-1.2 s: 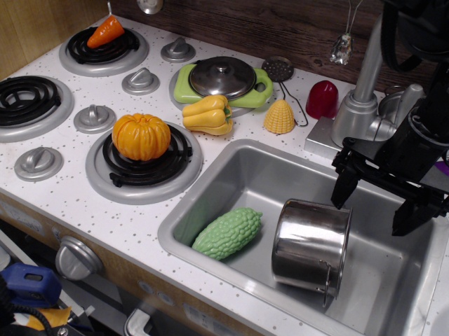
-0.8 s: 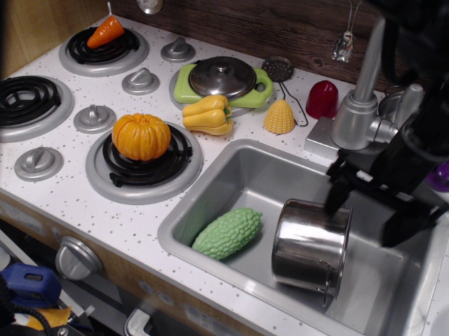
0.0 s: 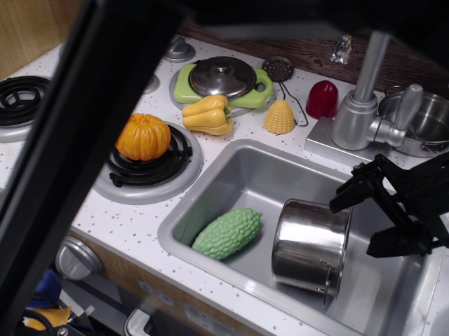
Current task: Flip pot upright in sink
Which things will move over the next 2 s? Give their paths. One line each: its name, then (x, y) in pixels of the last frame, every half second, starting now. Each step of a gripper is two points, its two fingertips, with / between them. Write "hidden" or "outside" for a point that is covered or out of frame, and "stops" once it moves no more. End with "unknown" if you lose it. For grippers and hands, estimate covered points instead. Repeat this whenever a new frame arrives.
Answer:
tall stainless steel pot: (311, 247) (311, 247) (310, 245) (313, 245) (328, 250)
black robot gripper: (332, 209)/(368, 253) (318, 202)/(347, 240) (313, 207)/(335, 228) (308, 211)/(325, 220) (303, 216)/(321, 226)

